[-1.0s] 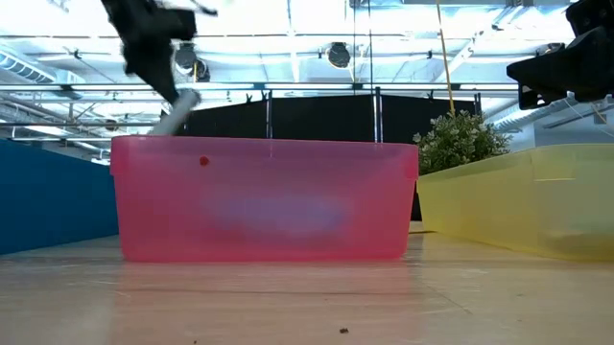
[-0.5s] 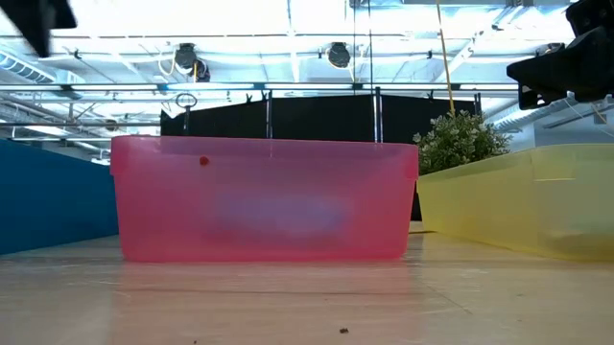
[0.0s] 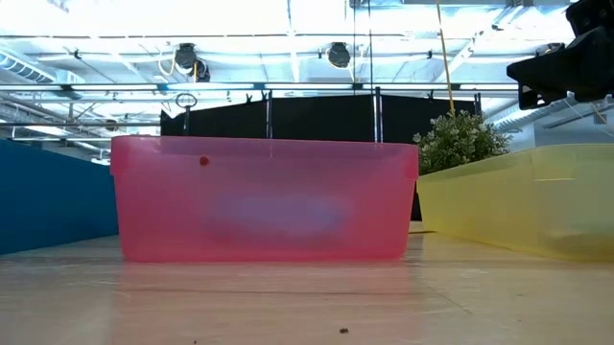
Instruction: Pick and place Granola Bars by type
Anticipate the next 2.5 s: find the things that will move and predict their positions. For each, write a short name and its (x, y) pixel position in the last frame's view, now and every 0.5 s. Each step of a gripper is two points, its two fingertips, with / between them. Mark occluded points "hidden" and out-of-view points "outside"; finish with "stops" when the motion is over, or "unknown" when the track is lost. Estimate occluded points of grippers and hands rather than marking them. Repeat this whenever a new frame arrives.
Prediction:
robot's left gripper: outside (116, 80)/(116, 80) (124, 65)/(123, 64) (139, 75)/(138, 75) (151, 93)/(150, 92) (148, 93)/(147, 92)

